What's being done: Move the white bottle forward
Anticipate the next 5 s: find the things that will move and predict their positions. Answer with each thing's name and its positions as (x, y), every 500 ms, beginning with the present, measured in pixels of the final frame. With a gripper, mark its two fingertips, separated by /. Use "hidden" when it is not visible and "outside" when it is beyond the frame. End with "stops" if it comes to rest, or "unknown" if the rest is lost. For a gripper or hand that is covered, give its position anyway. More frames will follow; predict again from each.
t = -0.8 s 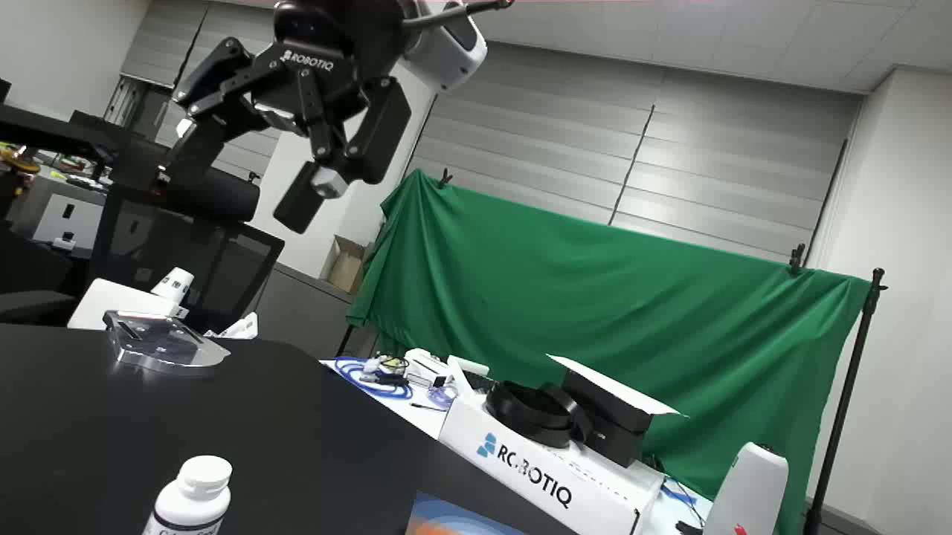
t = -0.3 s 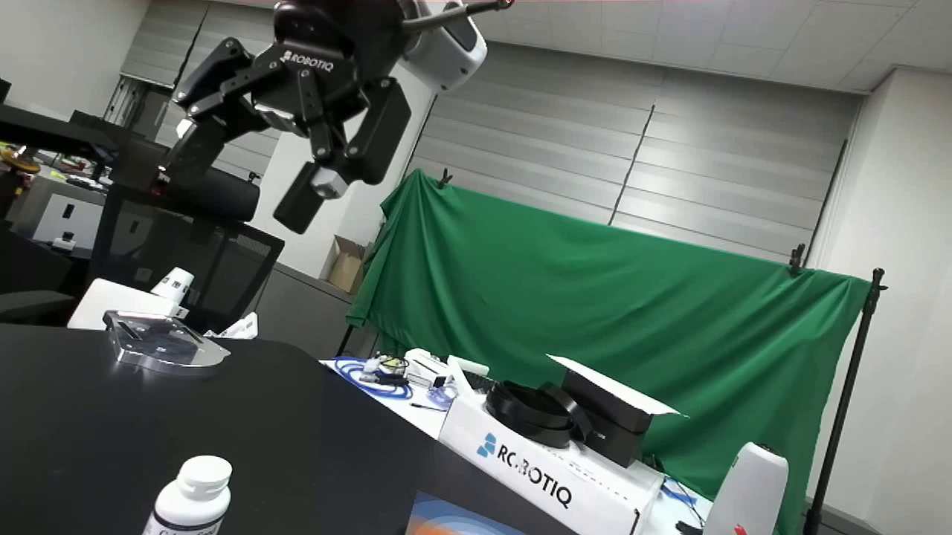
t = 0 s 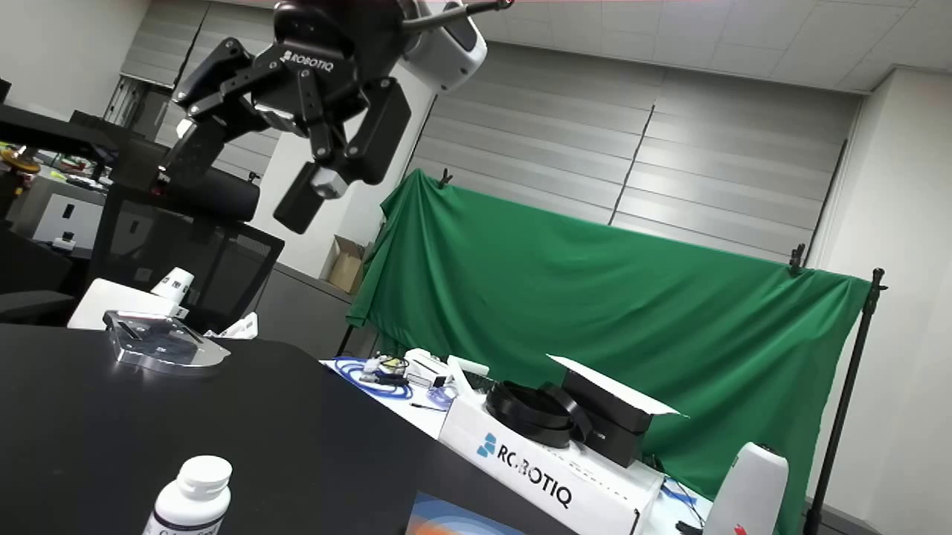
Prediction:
gripper: (290, 223)/(183, 182) (317, 274)/(218, 237) (319, 369)/(228, 334) (308, 388)/(217, 351) (312, 403)/(223, 368) (273, 472)/(187, 434) (230, 514)/(144, 474) (242, 502)/(160, 467) (244, 495)/(164, 461) (243, 499)/(163, 463) (221, 504)/(172, 482)

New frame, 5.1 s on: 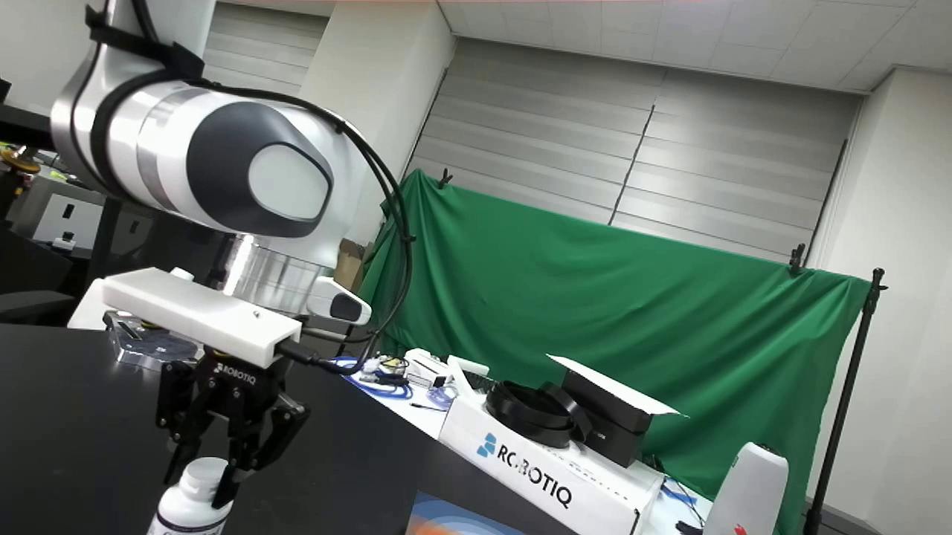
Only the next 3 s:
white pill bottle: (189, 525) (189, 527) (240, 508) (309, 482) (357, 461) (370, 459) (382, 456)
gripper: (222, 501)/(177, 481) (220, 501)/(180, 485) (273, 476)/(235, 462) (340, 449)/(308, 439) (385, 435)/(358, 428) (400, 437)/(376, 428) (412, 434)/(380, 422)

